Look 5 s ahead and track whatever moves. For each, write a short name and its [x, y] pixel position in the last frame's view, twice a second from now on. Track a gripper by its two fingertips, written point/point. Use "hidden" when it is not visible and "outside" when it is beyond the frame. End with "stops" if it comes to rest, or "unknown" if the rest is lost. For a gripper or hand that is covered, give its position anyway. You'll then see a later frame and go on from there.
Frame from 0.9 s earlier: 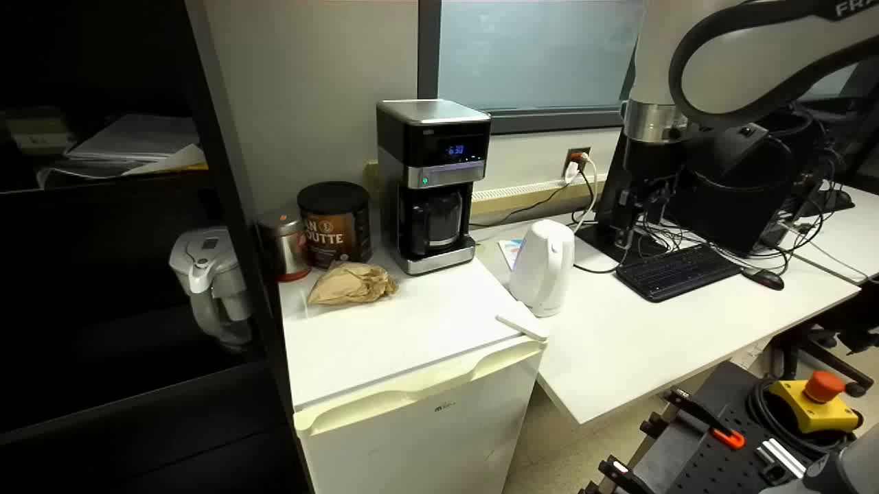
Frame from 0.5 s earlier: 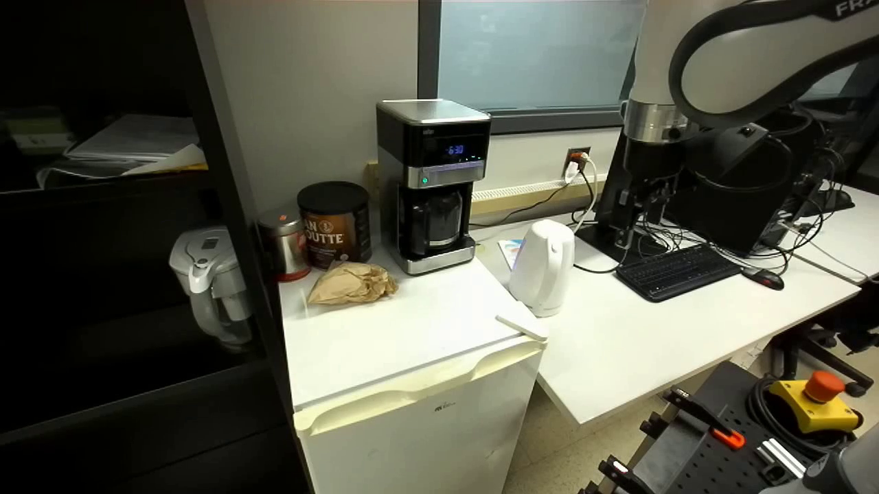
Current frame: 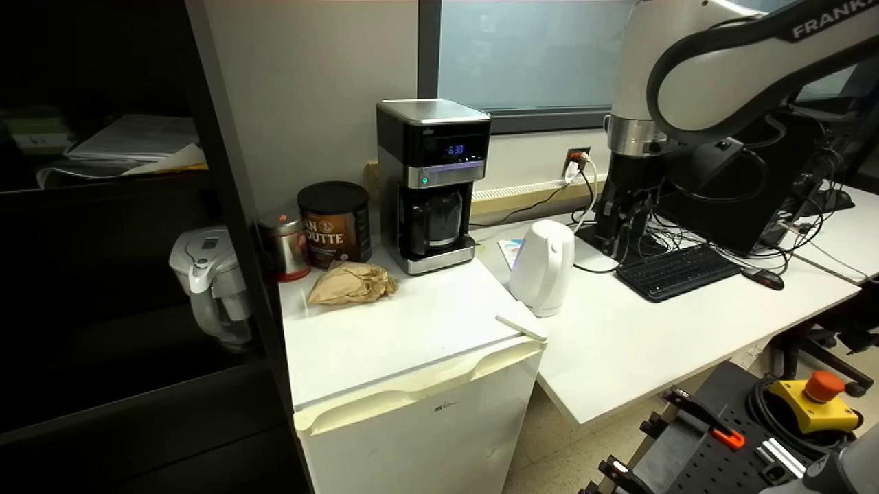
gripper: [636, 231]/[609, 254] [610, 243]/[585, 262] [583, 251]/[573, 257] [568, 252]/[567, 252] [560, 245]/[558, 246] [554, 243]/[553, 244] [554, 243]/[553, 244] [556, 245]/[555, 246] [561, 253]/[560, 253] [562, 261]/[561, 262] [563, 252]/[562, 253]

